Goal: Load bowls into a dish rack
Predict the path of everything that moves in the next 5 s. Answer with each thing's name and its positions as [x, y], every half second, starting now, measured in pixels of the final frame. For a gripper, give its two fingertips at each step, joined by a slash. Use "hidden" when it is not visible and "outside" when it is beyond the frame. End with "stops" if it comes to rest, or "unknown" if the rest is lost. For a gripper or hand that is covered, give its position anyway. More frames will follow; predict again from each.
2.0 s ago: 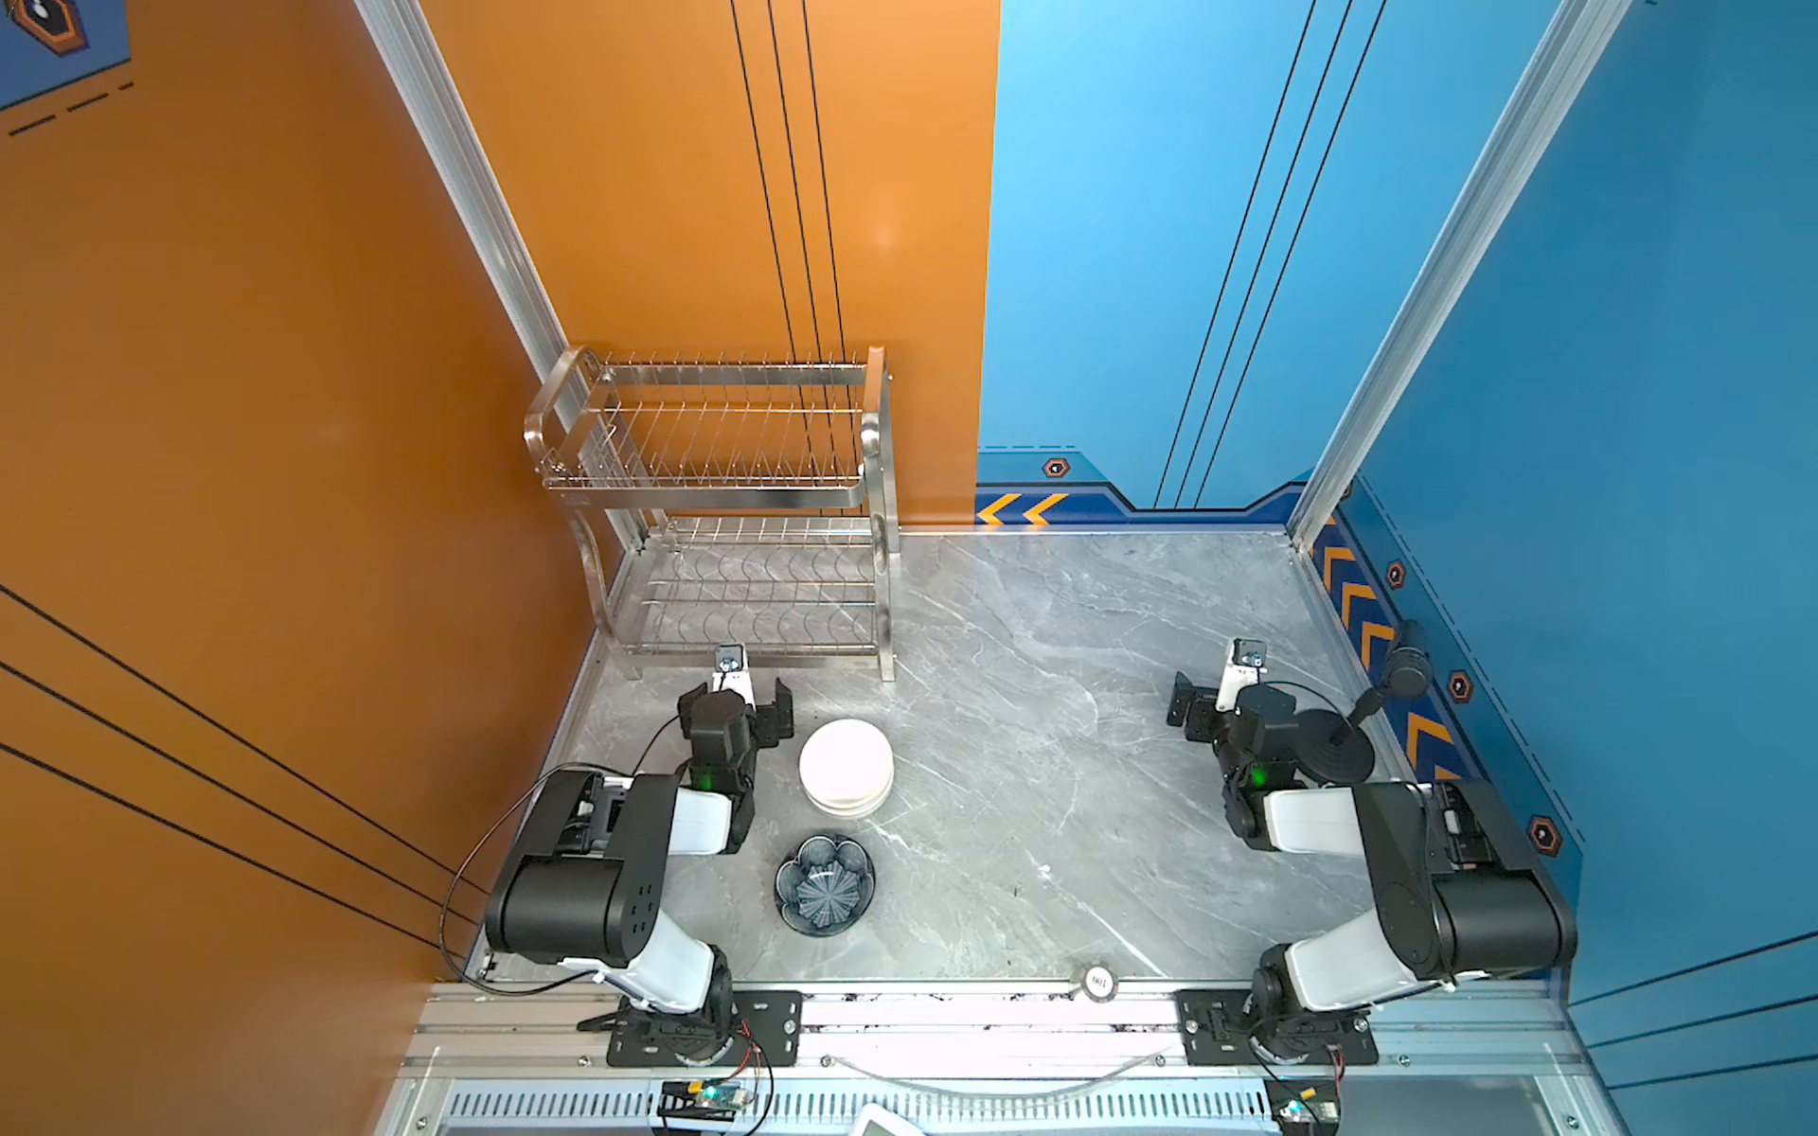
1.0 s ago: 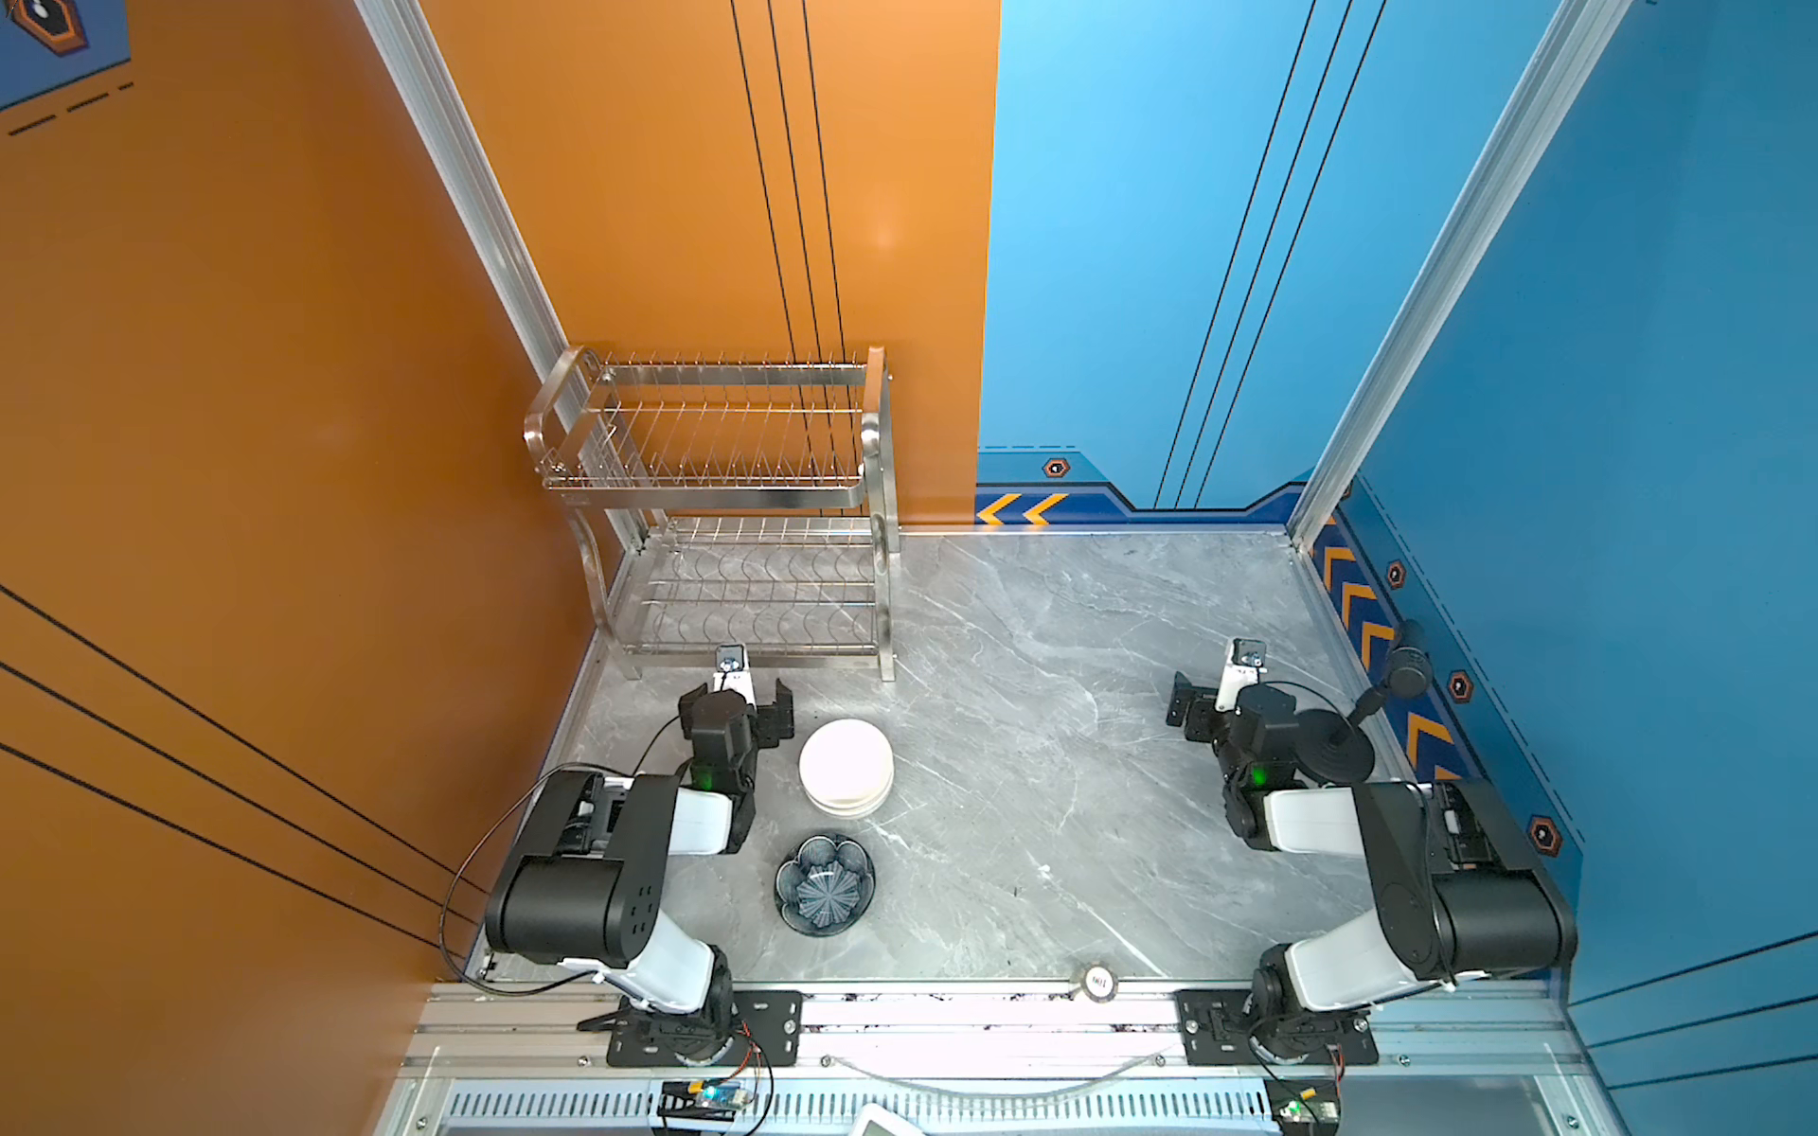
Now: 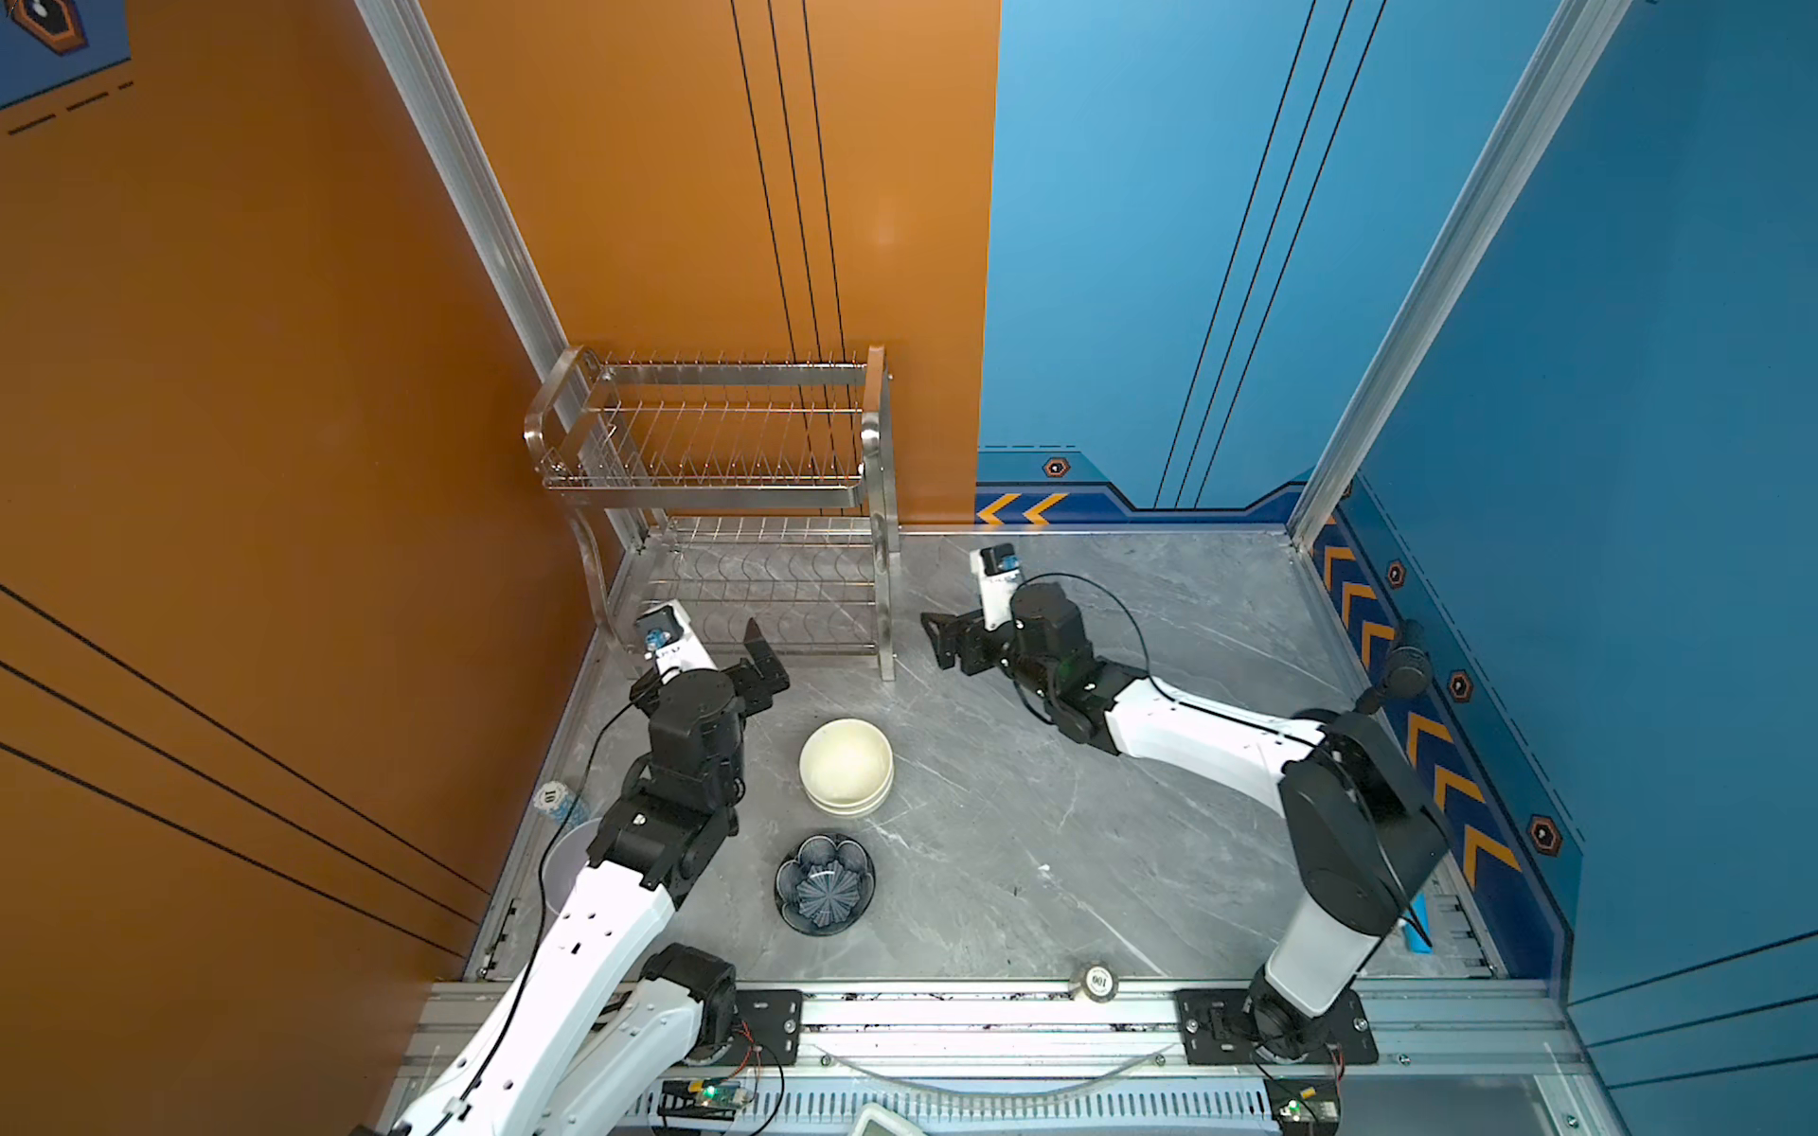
two-tier metal dish rack: [730, 514] [730, 514] [730, 514] [741, 514] [779, 515] [844, 517] [909, 519] [940, 521] [949, 523] [963, 526] [974, 530]
robot's left gripper: [676, 655]/[754, 624] [649, 699]/[723, 660] [650, 710]/[722, 670] [650, 713]/[721, 672] [653, 716]/[723, 675] [655, 713]/[725, 673] [685, 702]/[750, 670] [753, 643]/[812, 627] [785, 640]/[825, 633] [813, 640]/[832, 638] [819, 662]/[838, 661]
robot's right gripper: [926, 617]/[982, 599] [868, 622]/[919, 607] [870, 619]/[902, 612] [876, 616]/[887, 613] [926, 620]/[937, 616] [992, 626]/[1002, 622] [1052, 633]/[1062, 629] [1073, 634]/[1083, 631] [1080, 636]/[1090, 633] [1092, 644]/[1102, 641] [1102, 647]/[1112, 644]

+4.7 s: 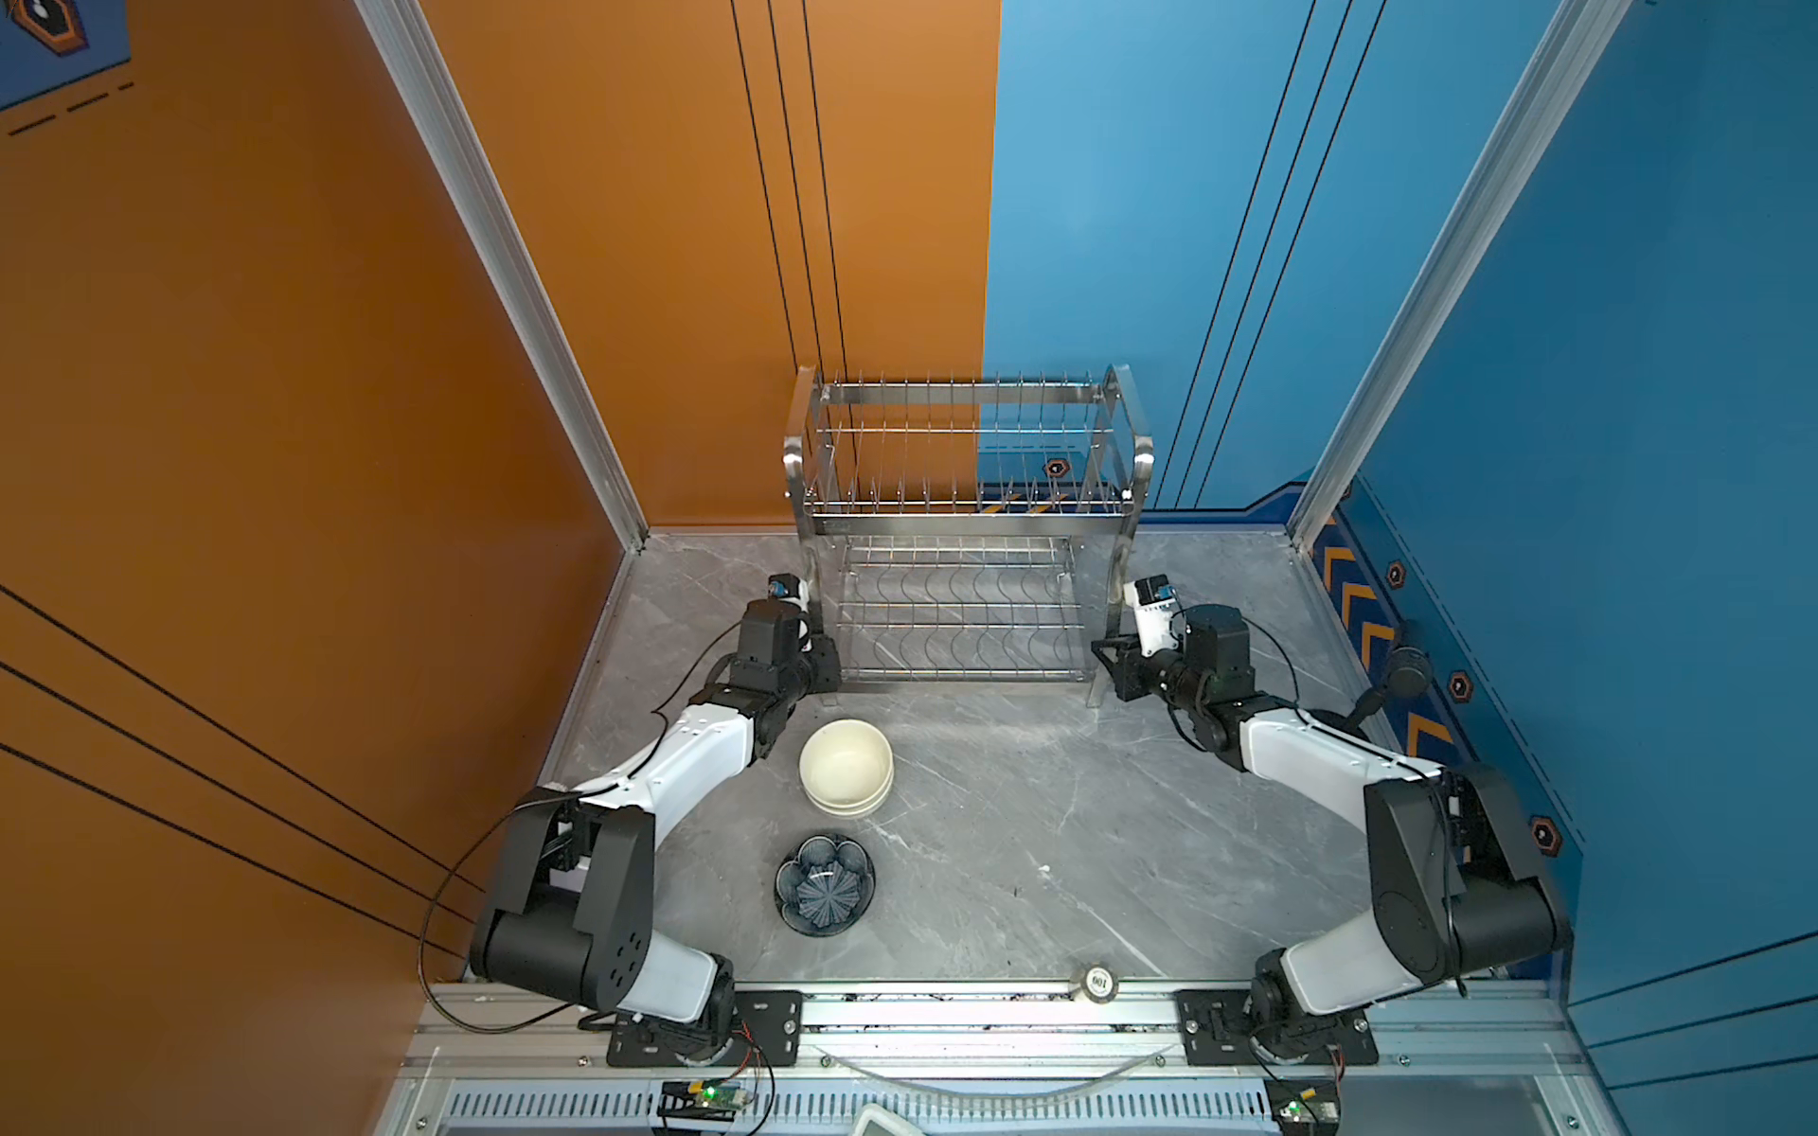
robot's left gripper: [817, 648]/[836, 646] [823, 673]/[842, 672] [816, 686]/[840, 684] [805, 657]/[841, 654] [824, 653]/[839, 653] [824, 668]/[838, 669] [824, 674]/[839, 675] [824, 676]/[839, 676] [823, 682]/[838, 683] [803, 684]/[840, 682] [770, 674]/[825, 666]
robot's right gripper: [1097, 644]/[1107, 641] [1105, 652]/[1115, 649] [1109, 655]/[1119, 653] [1109, 655]/[1119, 653] [1109, 656]/[1119, 654] [1110, 659]/[1121, 657] [1112, 660]/[1122, 658] [1114, 664]/[1124, 662] [1114, 665]/[1124, 663] [1115, 665]/[1140, 665] [1151, 637]/[1190, 638]

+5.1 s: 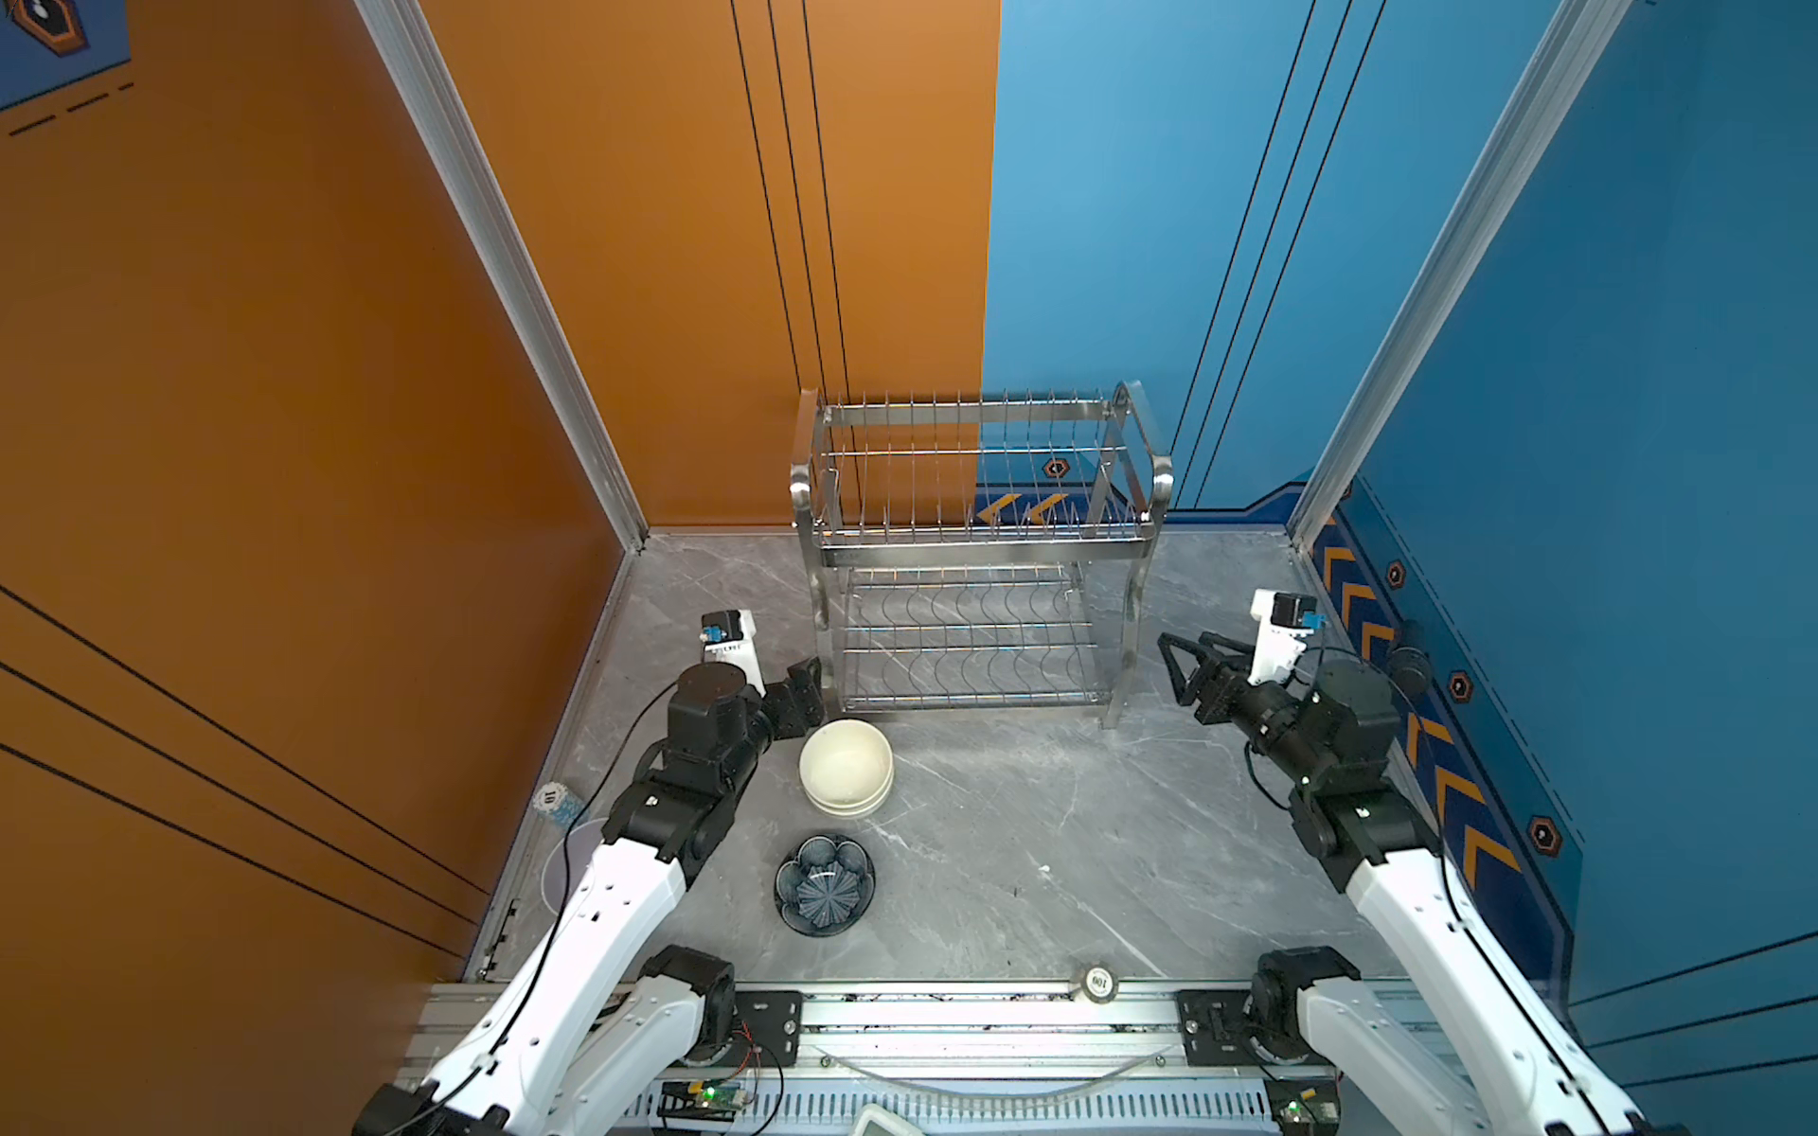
cream bowl: [846, 761] [846, 761] [846, 761] [846, 761] hidden hidden hidden hidden hidden [849, 750] [866, 730]
robot's left gripper: [761, 671]/[817, 662] [728, 686]/[785, 668] [721, 700]/[777, 678] [709, 707]/[764, 683] [699, 709]/[752, 682] [700, 707]/[752, 679] [697, 703]/[747, 675] stops
robot's right gripper: [1161, 638]/[1199, 637] [1057, 748]/[1084, 722] [923, 861]/[945, 818] [837, 848]/[858, 809] [802, 815]/[821, 786] [816, 803]/[833, 781] [815, 801]/[828, 785] [815, 801]/[825, 790] [815, 797]/[819, 793] [816, 790]/[819, 786] [852, 757]/[854, 754]

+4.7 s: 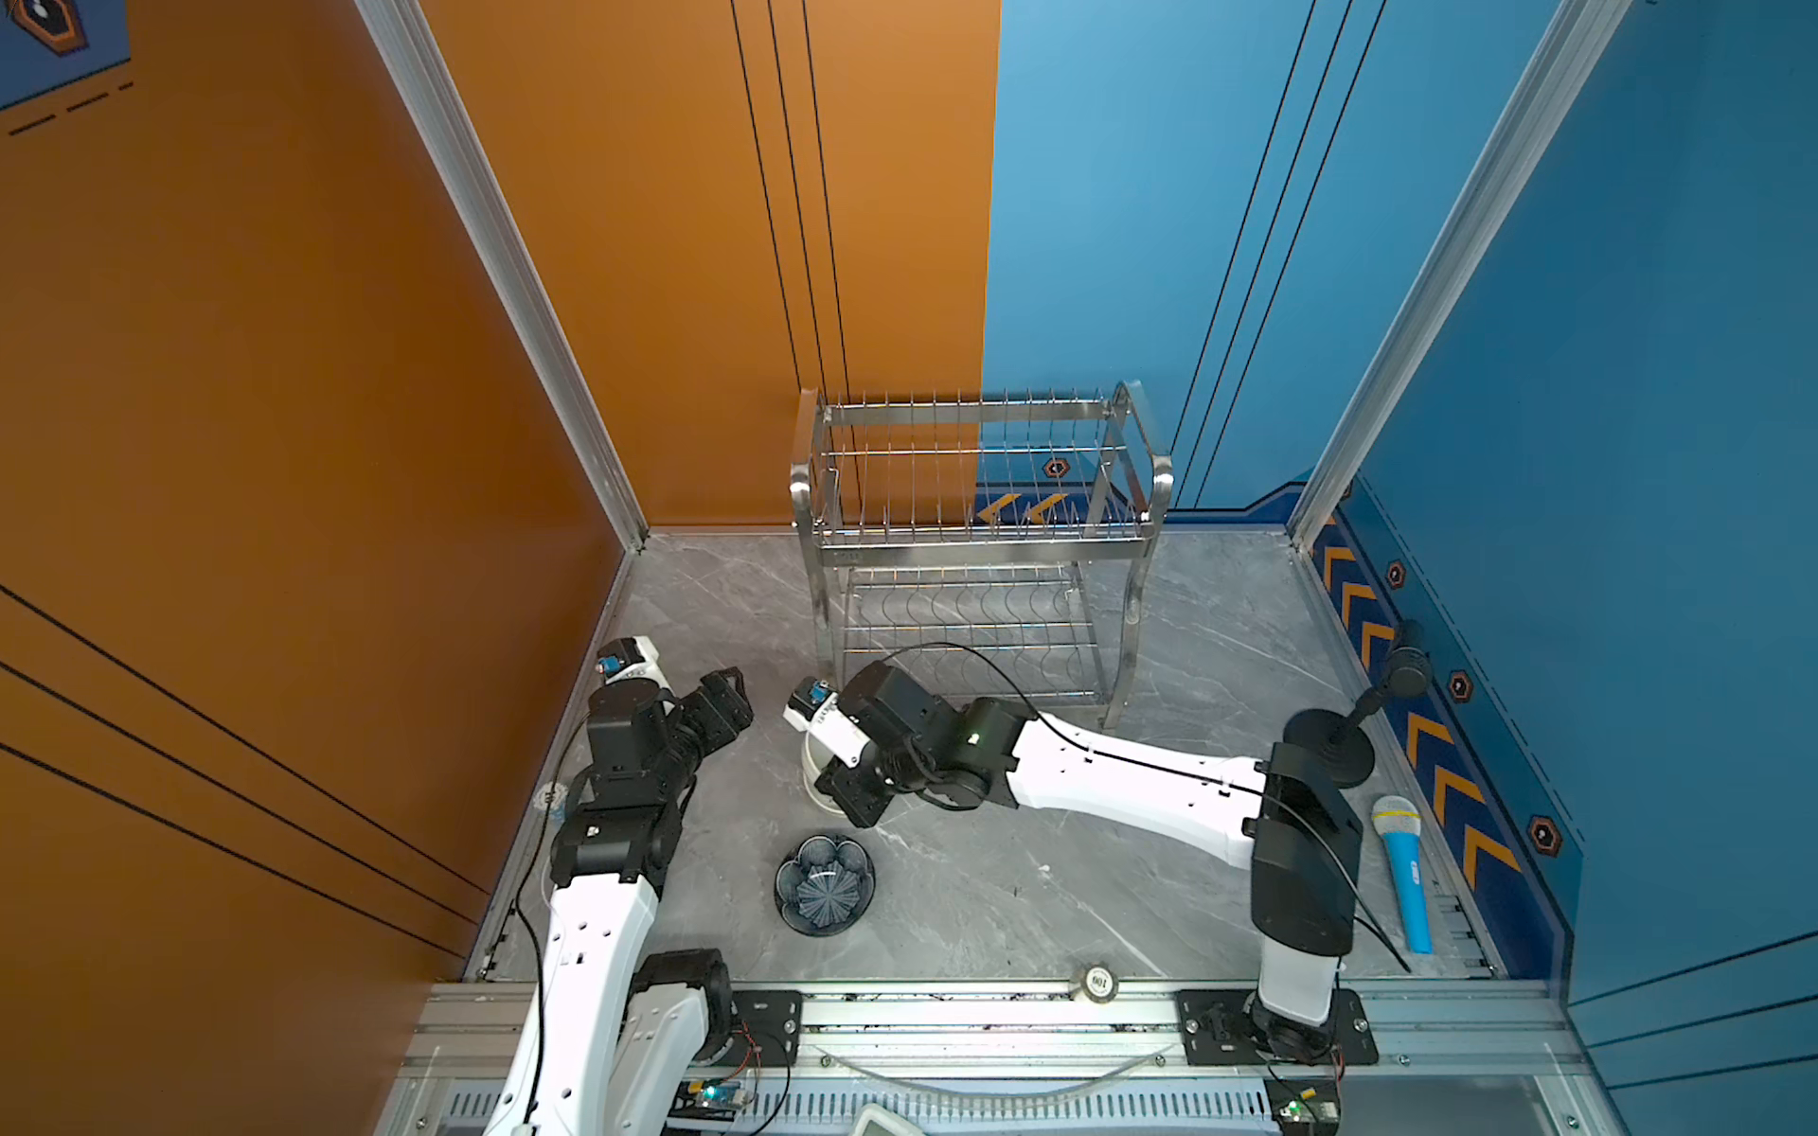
cream bowl: [849, 750] [878, 717] [897, 684] [888, 664] [889, 646] [876, 625] [866, 603] stops
robot's right gripper: [821, 783]/[824, 779] [870, 741]/[872, 738] [889, 693]/[890, 691] [883, 671]/[885, 670] [888, 649]/[889, 649] [874, 617]/[875, 617] [876, 588]/[877, 589] [872, 576]/[872, 577] stops

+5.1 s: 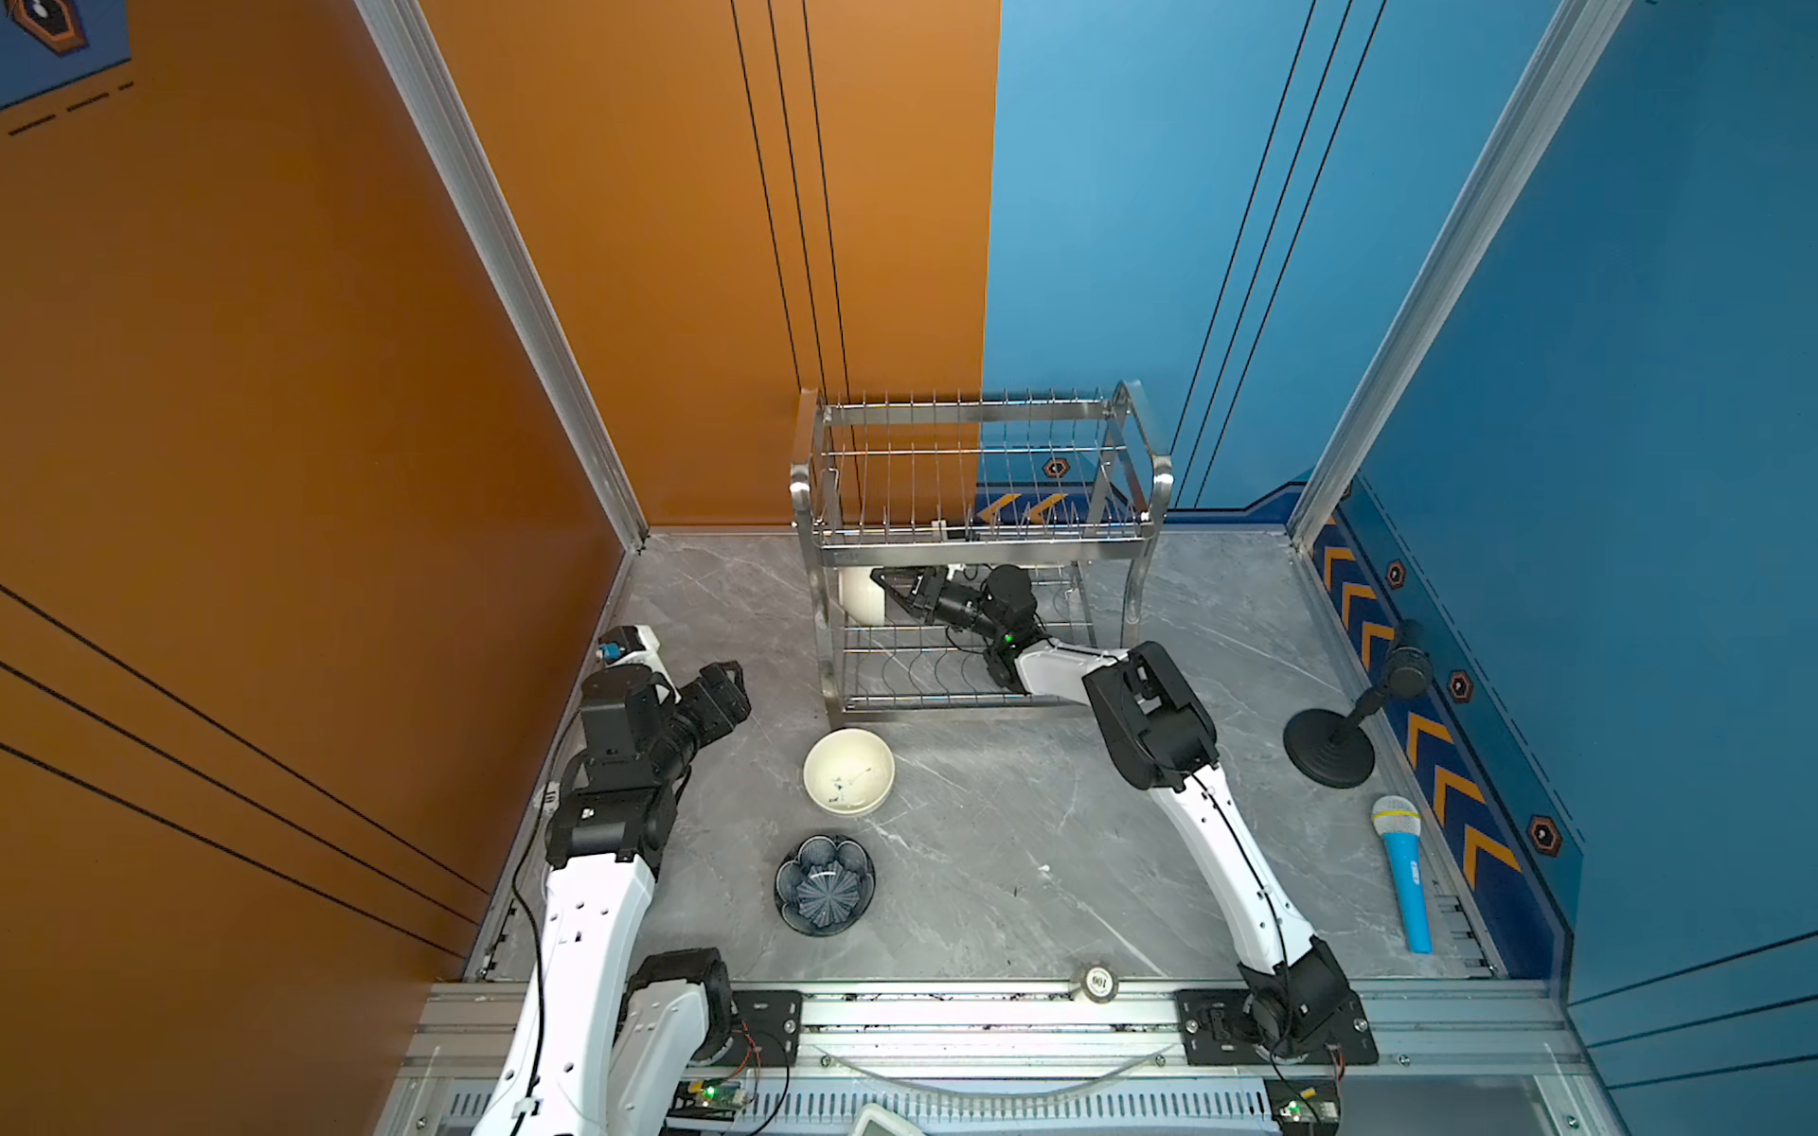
robot's right gripper: [874, 573]/[874, 573] [876, 572]/[876, 573] [879, 573]/[879, 574] [885, 574]/[886, 577] [887, 571]/[891, 580] [901, 579]/[909, 588] [894, 636]/[909, 635] [869, 742]/[888, 725] [830, 800]/[848, 773] [815, 829]/[833, 798] [815, 818]/[832, 790]

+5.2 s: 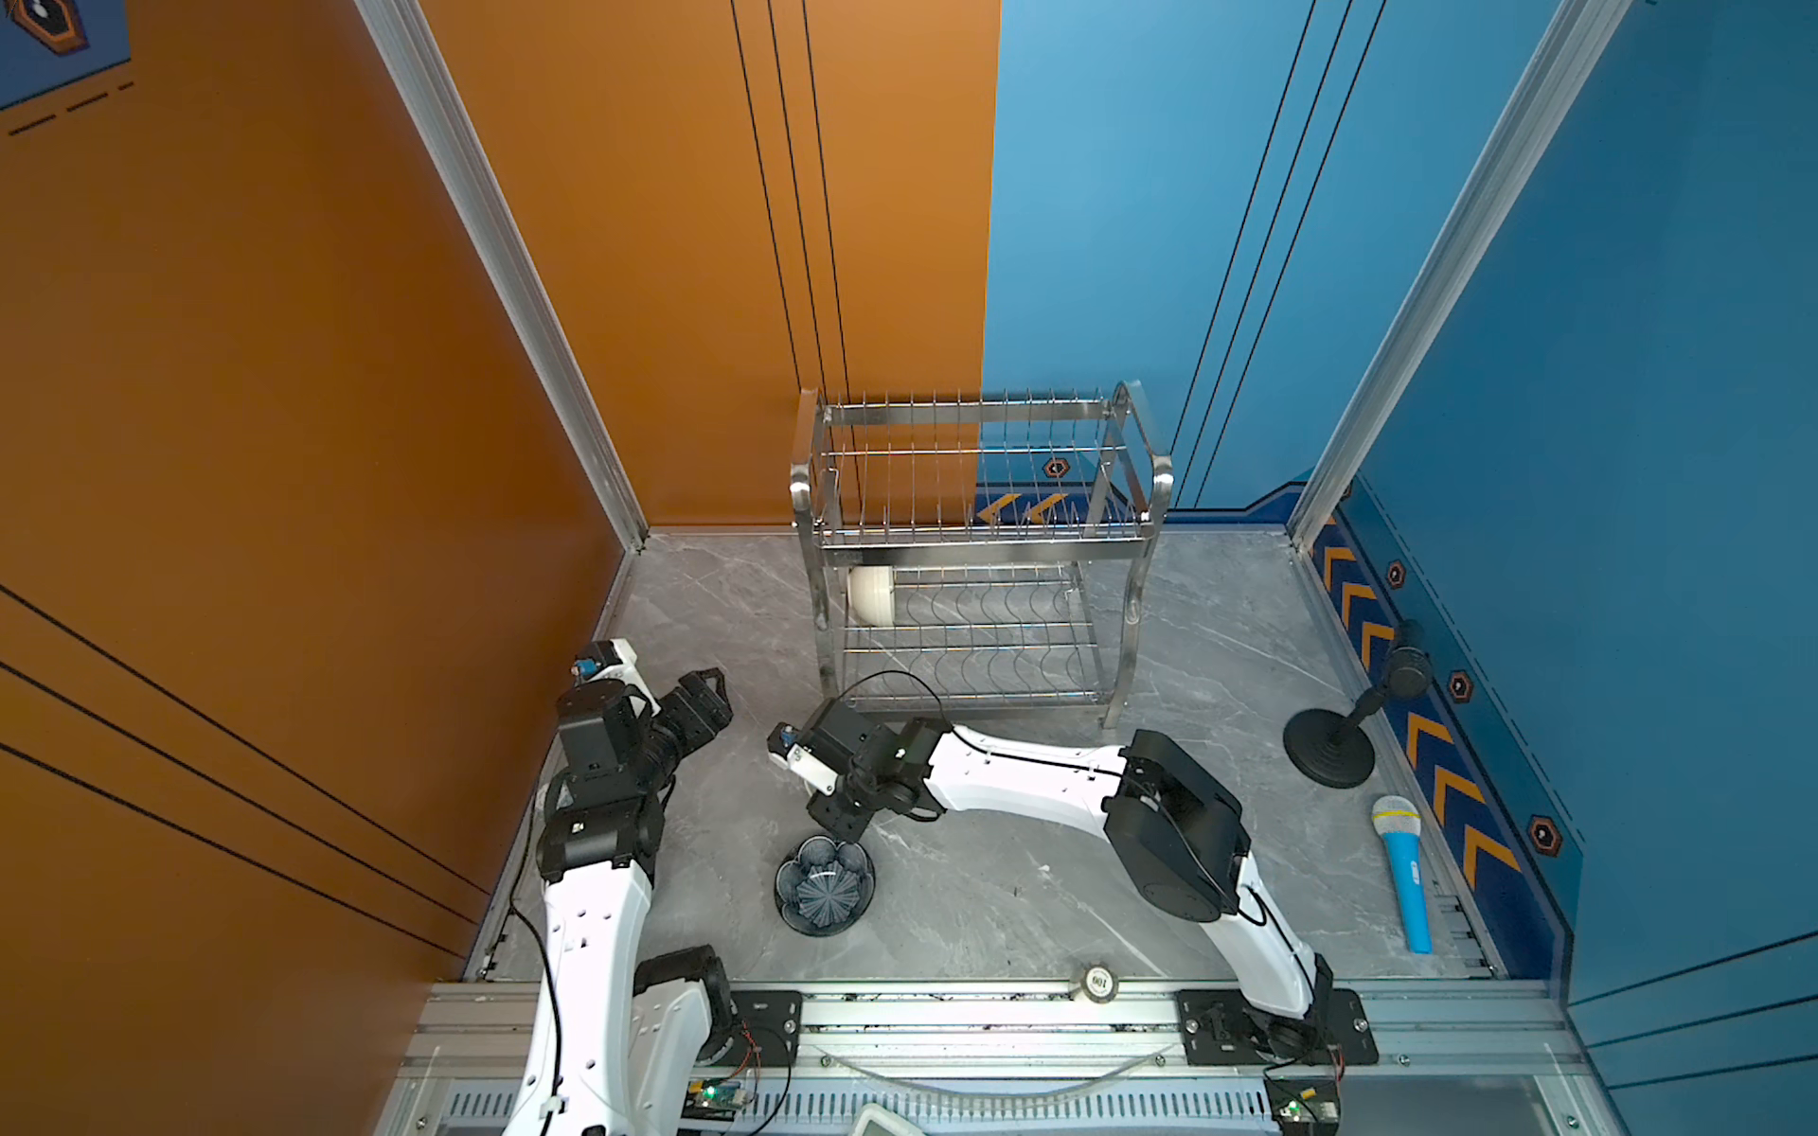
cream bowl: hidden hidden hidden hidden [889, 713] [899, 662] [910, 629] [916, 603] stops
robot's right gripper: [817, 817]/[833, 792] [826, 808]/[831, 800] [826, 803]/[829, 797] [849, 789]/[852, 785] [869, 727]/[872, 724] [896, 641]/[897, 640] [901, 625]/[902, 625] [917, 594]/[918, 594] [922, 574]/[923, 575] stops

